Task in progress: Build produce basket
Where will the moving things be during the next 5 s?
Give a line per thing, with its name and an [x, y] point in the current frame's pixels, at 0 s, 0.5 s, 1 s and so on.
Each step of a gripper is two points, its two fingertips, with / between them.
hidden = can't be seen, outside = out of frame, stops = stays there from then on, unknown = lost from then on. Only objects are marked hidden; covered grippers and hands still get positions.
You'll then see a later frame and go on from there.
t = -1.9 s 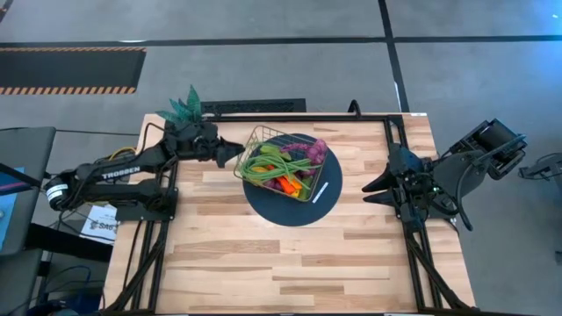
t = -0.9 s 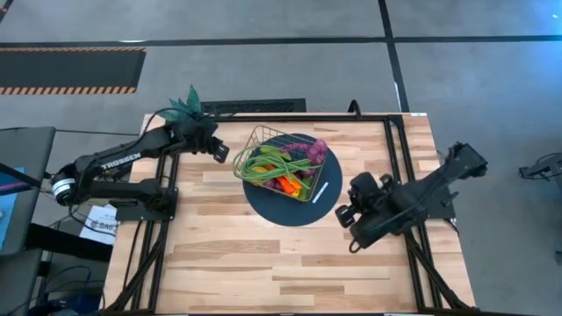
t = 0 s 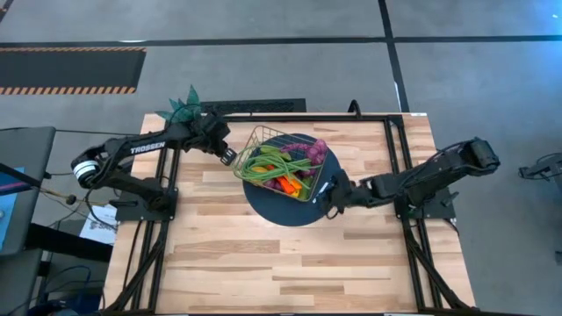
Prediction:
wire basket of vegetables: [282, 164] [282, 164] [281, 164] [285, 168] [290, 172] stops
robot's left gripper: [228, 148]/[228, 148] [232, 141]/[232, 141] [248, 153]/[248, 153] [255, 170]/[255, 170] [253, 173]/[253, 173] [243, 165]/[243, 165] [236, 184]/[236, 184] [233, 187]/[233, 187] [233, 183]/[233, 183] [229, 189]/[229, 189] [220, 187]/[220, 187]
robot's right gripper: [317, 196]/[317, 196] [316, 179]/[316, 179] [315, 175]/[315, 175] [327, 175]/[327, 175] [333, 177]/[333, 177] [341, 173]/[341, 173] [366, 162]/[366, 162] [373, 176]/[373, 176] [366, 183]/[366, 183] [368, 177]/[368, 177] [367, 177]/[367, 177]

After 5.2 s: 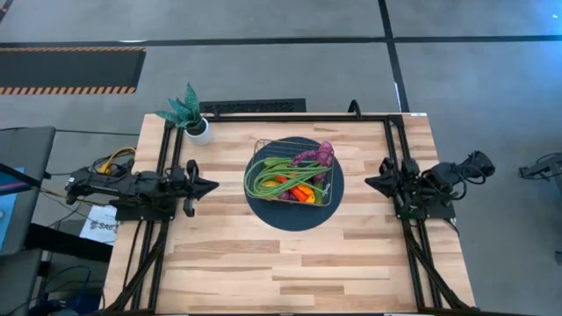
robot's right gripper: [366, 180]/[366, 180] [359, 181]/[359, 181] [357, 177]/[357, 177] [357, 187]/[357, 187] [357, 195]/[357, 195] [352, 193]/[352, 193] [351, 193]/[351, 192] [350, 184]/[350, 182] stops

